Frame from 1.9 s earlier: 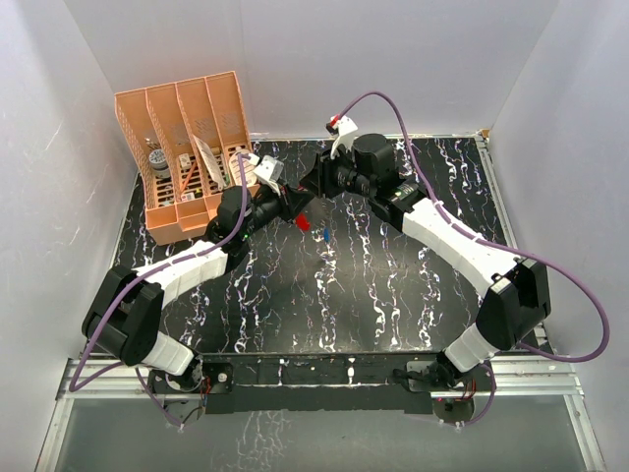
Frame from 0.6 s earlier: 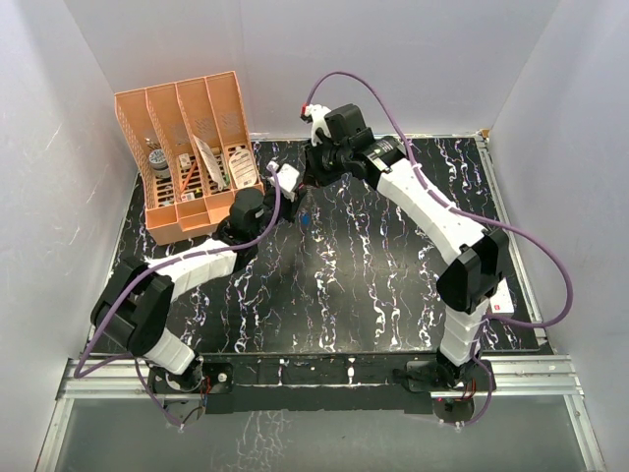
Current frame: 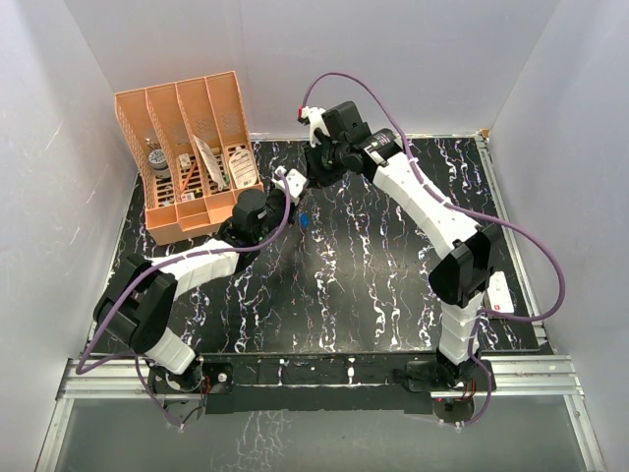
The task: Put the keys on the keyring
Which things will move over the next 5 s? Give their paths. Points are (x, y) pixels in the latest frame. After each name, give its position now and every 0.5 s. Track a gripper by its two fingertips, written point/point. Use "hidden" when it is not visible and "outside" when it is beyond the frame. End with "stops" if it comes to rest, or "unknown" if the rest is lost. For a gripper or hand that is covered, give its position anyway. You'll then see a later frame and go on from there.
metal keyring plate with red handle: (299, 199) (291, 207) (302, 209) (308, 209) (310, 208) (308, 206) (301, 202) hidden hidden (303, 199) (311, 203)
key with blue tag: (304, 220) (300, 227) (312, 236) (318, 238) (321, 238) hidden hidden hidden hidden hidden hidden
robot's left gripper: (302, 188)/(304, 190) (295, 195)/(297, 196) (311, 195)/(313, 196) (314, 196)/(316, 197) (315, 195)/(317, 196) (313, 194)/(315, 195) (305, 187)/(307, 189) (299, 186)/(302, 188) (294, 183)/(295, 184) (292, 189)/(294, 190) (316, 192)/(318, 193)
robot's right gripper: (307, 185)/(308, 185) (313, 179)/(327, 172) (309, 178)/(320, 173) (306, 178)/(316, 174) (307, 178)/(312, 176) (311, 178)/(313, 177) (307, 177)/(308, 176) (306, 184)/(307, 183) (309, 188)/(310, 187) (316, 192)/(324, 189) (319, 187)/(326, 183)

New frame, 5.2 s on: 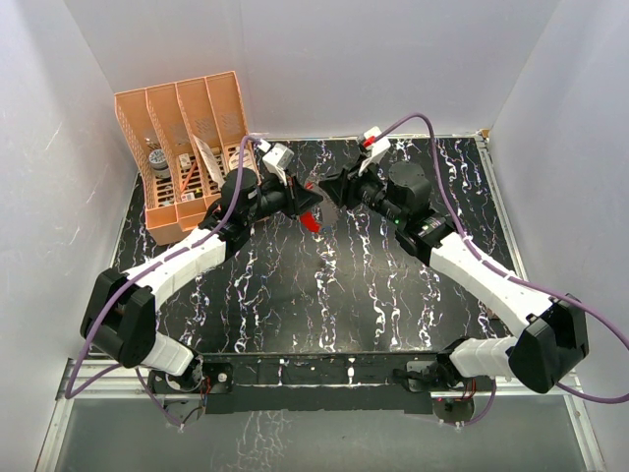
metal keyring plate with red handle: (318, 206) (320, 208) (322, 209) (323, 209) (323, 209) (312, 197) (299, 195) hidden hidden hidden (301, 189)
robot's left gripper: (321, 196)/(323, 197) (324, 199)/(326, 199) (327, 199)/(328, 200) (329, 197)/(330, 198) (329, 198)/(330, 198) (318, 187)/(320, 188) (305, 182)/(307, 184) (301, 185)/(305, 188) (304, 184)/(305, 185) (300, 178)/(304, 181) (290, 175)/(305, 186)
robot's right gripper: (320, 181)/(327, 177) (317, 177)/(324, 173) (315, 176)/(321, 173) (315, 173)/(319, 171) (317, 172)/(318, 172) (316, 169)/(317, 169) (310, 173)/(311, 172) (311, 178)/(312, 177) (309, 178)/(310, 177) (309, 177)/(310, 177) (311, 173)/(312, 172)

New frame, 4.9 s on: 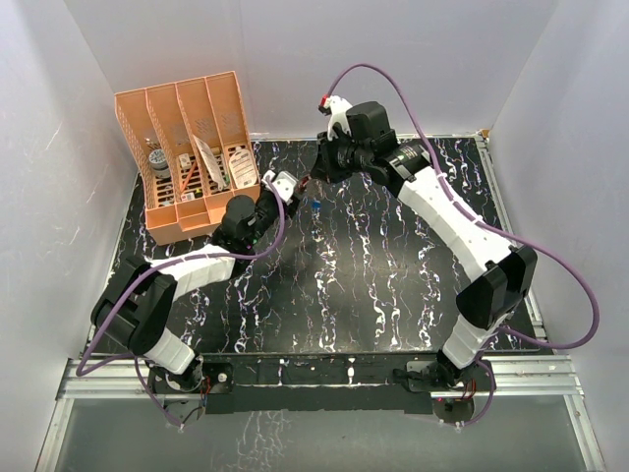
metal keyring plate with red handle: (301, 189) (303, 187) (305, 186) (306, 184) (306, 182) (321, 186) (329, 223) (331, 244) (333, 257) (332, 260) (323, 254)
key with blue tag: (316, 205) hidden hidden hidden (298, 206) (308, 218) (308, 258) (308, 278) (305, 287) stops
key with red tag: (308, 179) (312, 177) (316, 175) (320, 172) (325, 170) (344, 182) (359, 221) (362, 240) (363, 254) (363, 255) (357, 249)
robot's left gripper: (290, 175)/(304, 185) (291, 178)/(306, 189) (300, 188)/(308, 194) (304, 184)/(306, 185) (300, 179)/(302, 181) (315, 187)/(316, 189) (324, 228)/(325, 230) (320, 252)/(321, 254) (323, 262)/(324, 264) (323, 263)/(323, 265) (315, 259)/(316, 260)
robot's right gripper: (311, 174)/(312, 173) (313, 171)/(314, 170) (315, 166)/(317, 165) (329, 168)/(330, 167) (348, 166)/(363, 163) (359, 168)/(394, 169) (376, 157)/(412, 162) (386, 146)/(423, 152) (382, 147)/(418, 152) (381, 152)/(417, 156) (379, 152)/(415, 155)

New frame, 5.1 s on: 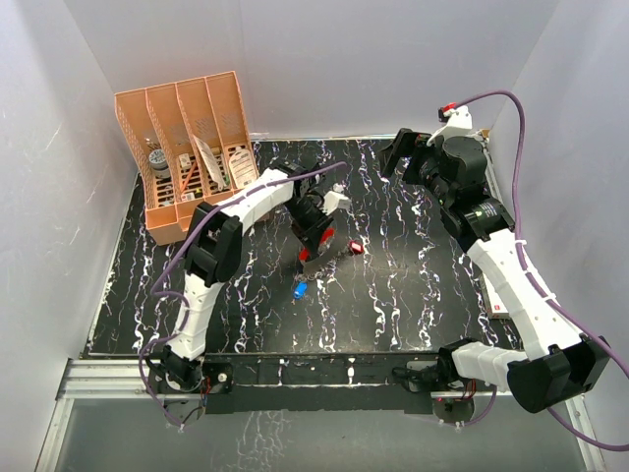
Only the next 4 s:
metal keyring plate with red handle: (320, 252) (322, 216) (326, 214) (328, 228) (327, 240) (328, 244) stops
key with blue tag: (301, 288) (308, 254) (314, 256) (310, 266) (304, 273) (307, 279) stops
key with red tag: (355, 248) (352, 211) (355, 208) (357, 222) (356, 233) stops
robot's left gripper: (314, 256)/(315, 257) (315, 222)/(317, 223) (328, 227)/(329, 228) (318, 236)/(319, 237) (322, 248)/(323, 249) (317, 243)/(320, 245) (304, 228)/(314, 235) (272, 173)/(303, 189) (248, 164)/(286, 168)

